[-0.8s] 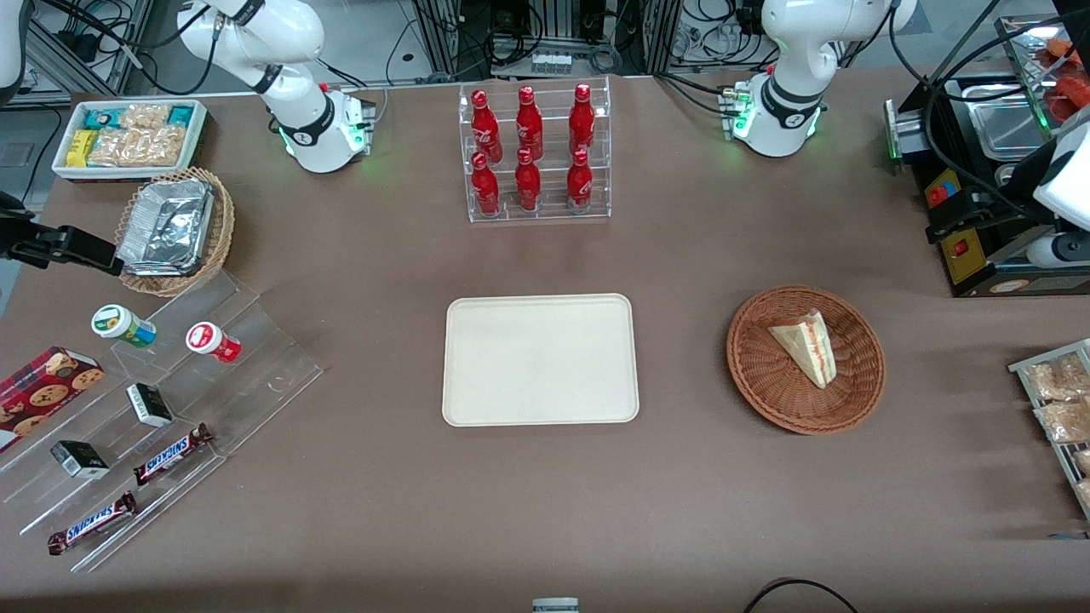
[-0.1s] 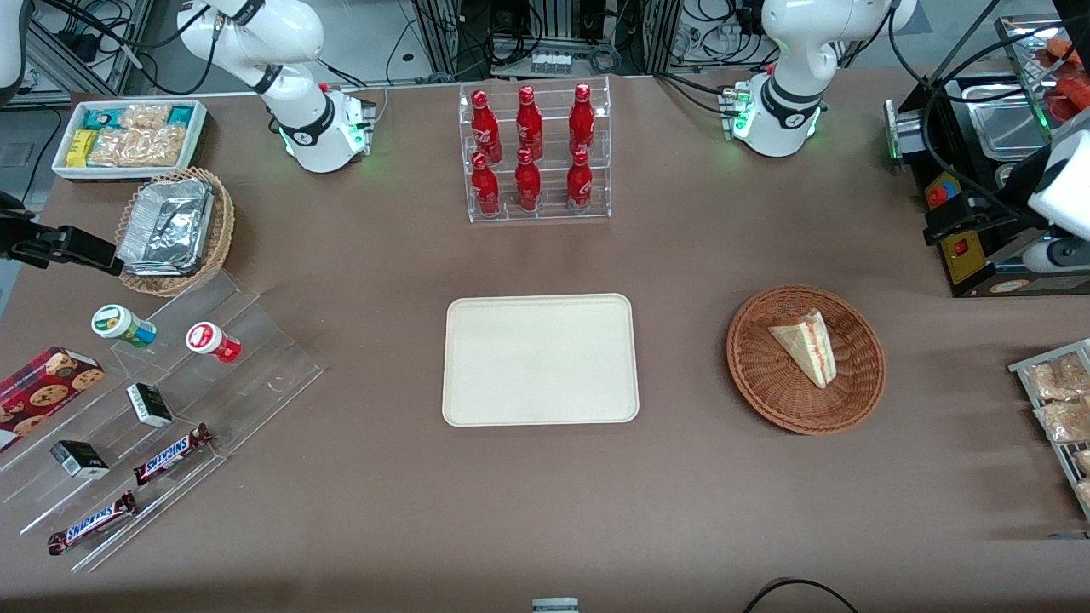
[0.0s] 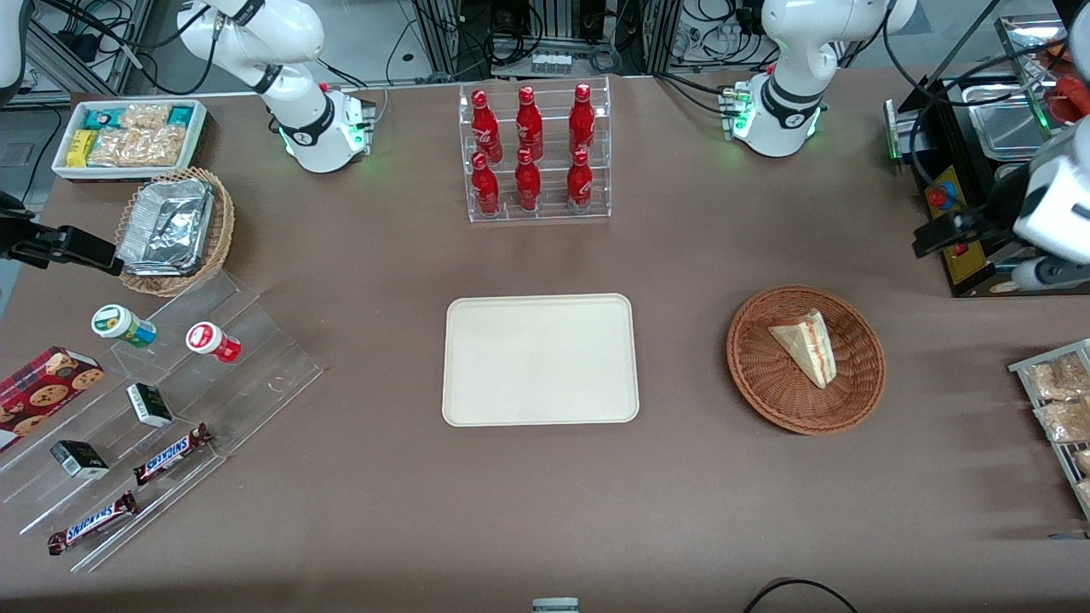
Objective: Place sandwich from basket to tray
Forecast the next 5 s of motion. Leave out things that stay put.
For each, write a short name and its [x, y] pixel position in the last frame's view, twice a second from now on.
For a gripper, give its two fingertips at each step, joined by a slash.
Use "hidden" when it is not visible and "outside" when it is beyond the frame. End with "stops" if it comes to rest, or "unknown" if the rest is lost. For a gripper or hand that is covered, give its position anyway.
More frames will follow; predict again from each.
wrapped triangular sandwich: [806, 346] [806, 346] [806, 346] [806, 346] [806, 346] [806, 346] [806, 346] [796, 351] [764, 354] [675, 361] [605, 372]
gripper: [919, 250]/[985, 236] [881, 293]/[932, 267] [847, 304]/[891, 278] [832, 317]/[872, 290] [807, 334]/[845, 308] [793, 338]/[829, 313] [791, 338]/[813, 323] [805, 334]/[815, 328] [760, 323]/[768, 320] [659, 323]/[668, 321] [600, 344]/[608, 343]

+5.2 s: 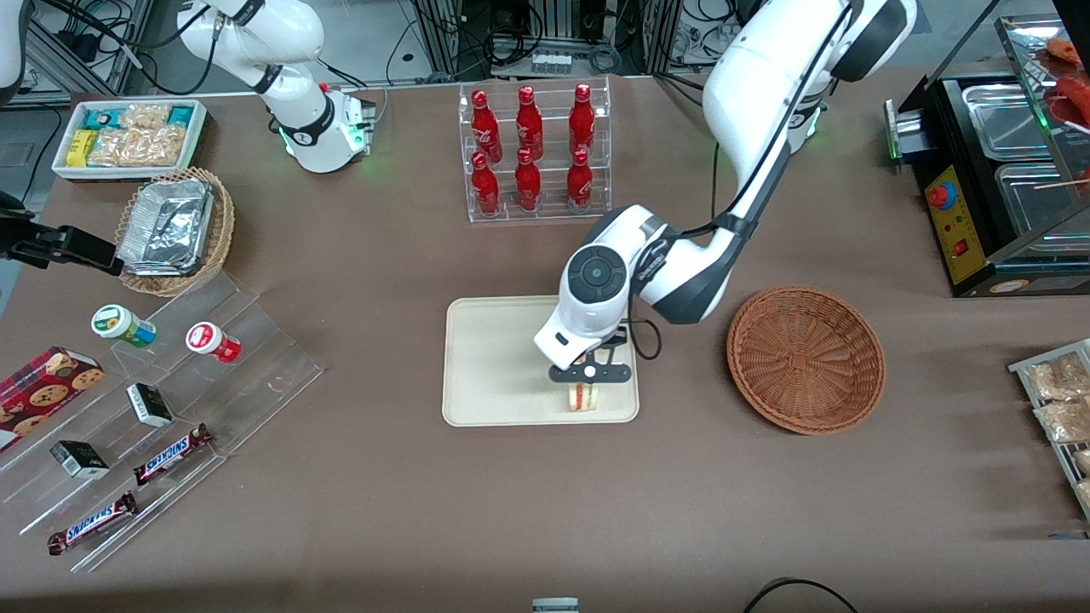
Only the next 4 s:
gripper: [583, 350]/[591, 349] [570, 351]/[577, 351] [566, 351]/[576, 351] [549, 348]/[589, 349] [546, 355]/[592, 356] [590, 388]/[639, 383] [675, 412]/[729, 404] [758, 407]/[815, 398] [816, 365]/[877, 358]

